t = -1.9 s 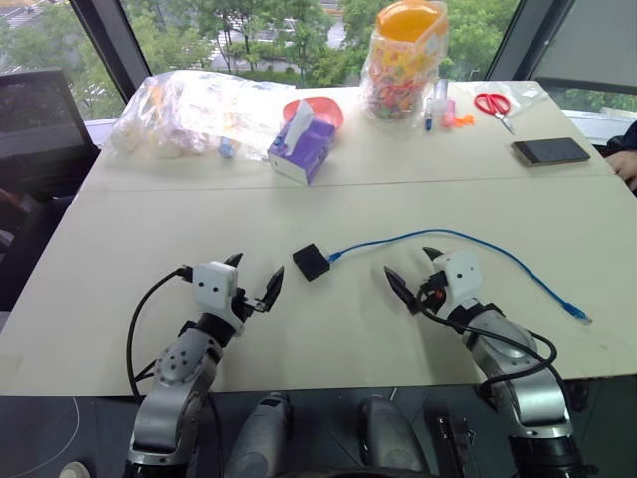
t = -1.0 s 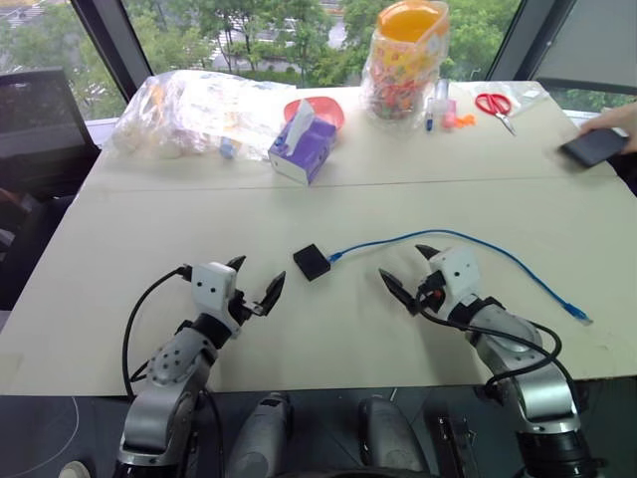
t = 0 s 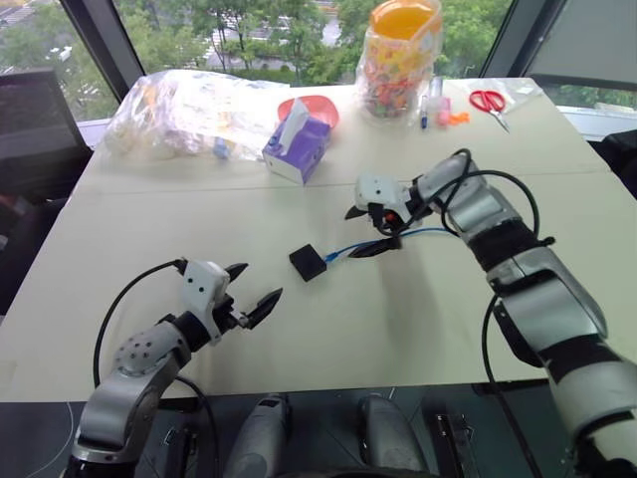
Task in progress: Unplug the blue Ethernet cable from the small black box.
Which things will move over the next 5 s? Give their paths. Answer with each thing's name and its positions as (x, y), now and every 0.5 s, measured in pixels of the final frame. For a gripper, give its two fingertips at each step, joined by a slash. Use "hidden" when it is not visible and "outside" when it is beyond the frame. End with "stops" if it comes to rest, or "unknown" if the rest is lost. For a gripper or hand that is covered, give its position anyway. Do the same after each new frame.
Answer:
small black box: (308, 263) (302, 262) (296, 254) (298, 211) (296, 190) (293, 196) (292, 203) (289, 212) (286, 220) (289, 223) (291, 225)
blue Ethernet cable: (461, 236) (454, 233) (448, 231) (448, 230) (437, 237) (433, 238) (431, 240) (434, 242) (437, 245) stops
left gripper: (248, 264)/(282, 289) (238, 267)/(274, 291) (233, 255)/(266, 281) (245, 226)/(277, 252) (269, 201)/(296, 223) (283, 201)/(299, 220) (298, 206)/(304, 215) (297, 215)/(303, 224) (297, 223)/(301, 233) (299, 226)/(303, 236) (301, 228)/(305, 238)
right gripper: (344, 218)/(348, 256) (330, 232)/(339, 268) (325, 244)/(325, 251) (329, 207)/(328, 210) (332, 194)/(331, 186) (330, 201)/(329, 193) (328, 205)/(328, 200) (325, 208)/(323, 221) (323, 211)/(319, 241) (320, 220)/(319, 246) (319, 226)/(317, 242)

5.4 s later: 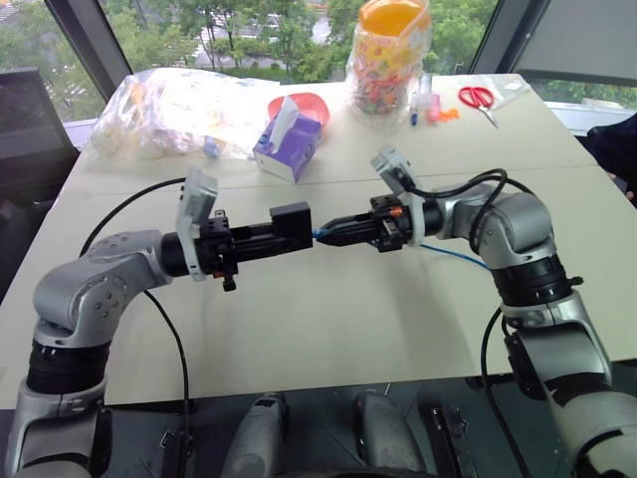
small black box: (292, 226) (289, 230) (284, 228) (283, 224) (287, 225) (291, 226) (292, 229) (288, 227) (287, 217) (308, 202) (320, 209)
blue Ethernet cable: (440, 250) (439, 252) (437, 253) (436, 254) (438, 253) (440, 252) (438, 258) (431, 256) (436, 254) (446, 254) (453, 256)
left gripper: (302, 229)/(306, 239) (299, 233)/(303, 243) (295, 231)/(299, 241) (294, 227)/(298, 237) (298, 229)/(302, 239) (302, 230)/(306, 240) (302, 231)/(306, 241) (298, 229)/(302, 239) (297, 219)/(301, 229) (311, 204)/(316, 212) (319, 211)/(324, 218)
right gripper: (318, 230)/(316, 239) (324, 230)/(321, 239) (328, 226)/(327, 238) (323, 219)/(324, 238) (319, 224)/(318, 242) (315, 228)/(313, 246) (317, 232)/(315, 241) (327, 222)/(325, 229) (364, 199)/(363, 204) (396, 196)/(393, 201) (414, 174)/(395, 173)

